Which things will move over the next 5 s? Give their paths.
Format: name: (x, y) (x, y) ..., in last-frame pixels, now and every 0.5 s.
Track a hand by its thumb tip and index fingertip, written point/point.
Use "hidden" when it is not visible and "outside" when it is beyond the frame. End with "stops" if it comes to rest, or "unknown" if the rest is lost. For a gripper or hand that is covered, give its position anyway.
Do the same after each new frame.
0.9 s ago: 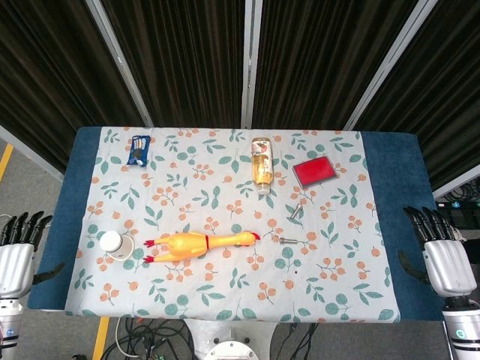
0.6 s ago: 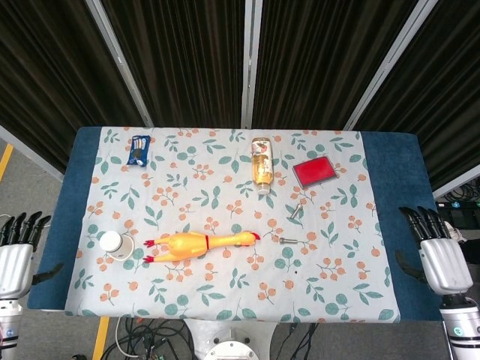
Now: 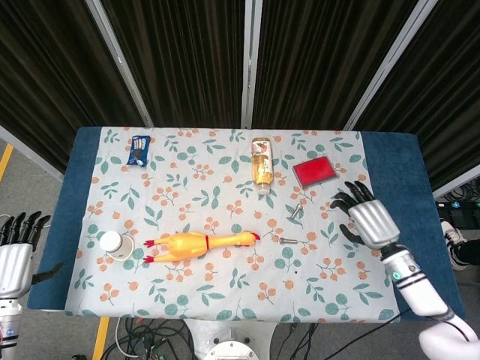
right robot hand: (341, 225)/(331, 206) (299, 218)/(289, 201) (293, 216)/(283, 205) (293, 216)/(285, 205) (292, 215)/(288, 206) (290, 215)/(287, 209) (291, 211)/(288, 207) (294, 208)/(290, 203) (297, 206)/(291, 196) (302, 212)/(293, 195) (308, 231)/(299, 215)

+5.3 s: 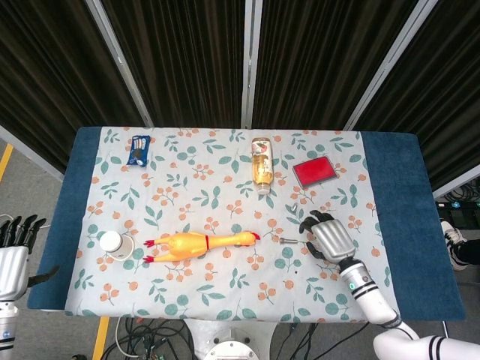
right robot hand: (307, 243)/(301, 232) (296, 243)/(290, 235) (293, 243)/(290, 238) (293, 245)/(290, 239) (291, 243)/(286, 232) (285, 239)/(275, 226) (279, 236)/(268, 227) (279, 237)/(268, 230) (278, 238)/(266, 231) (280, 240)/(269, 233) (281, 241)/(267, 225)

